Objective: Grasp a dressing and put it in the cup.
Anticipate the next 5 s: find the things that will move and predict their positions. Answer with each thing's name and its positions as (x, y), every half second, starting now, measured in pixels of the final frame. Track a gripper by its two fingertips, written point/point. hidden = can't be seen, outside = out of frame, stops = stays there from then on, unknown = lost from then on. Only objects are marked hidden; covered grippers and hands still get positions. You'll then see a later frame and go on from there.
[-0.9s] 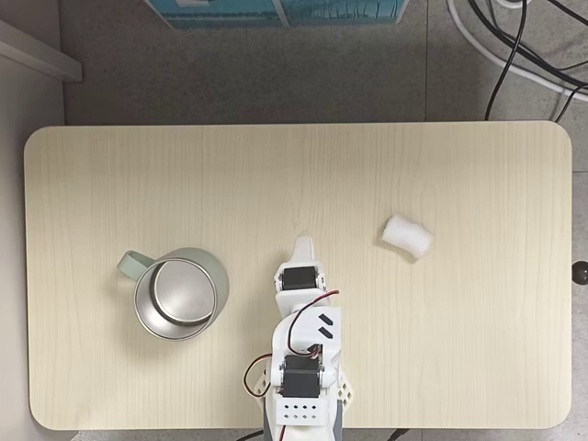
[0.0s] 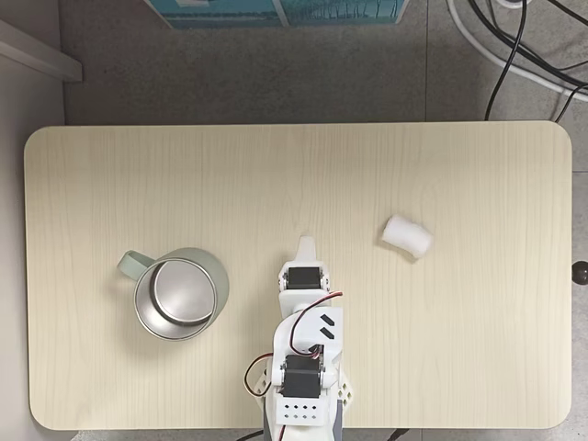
white gauze dressing roll: (407, 236) (407, 236) (407, 236) (407, 236) (407, 236) (401, 249) (401, 255) (325, 266) (250, 278) (189, 289) (183, 296)
white robot gripper: (307, 236)/(307, 236) (311, 240)/(312, 235) (411, 209)/(397, 218) (424, 210)/(401, 241) (422, 219)/(398, 255) (407, 242)/(397, 258) (406, 247)/(397, 263) (326, 260)/(324, 274) (245, 273)/(251, 285) (180, 284)/(191, 296) (176, 292)/(188, 303)

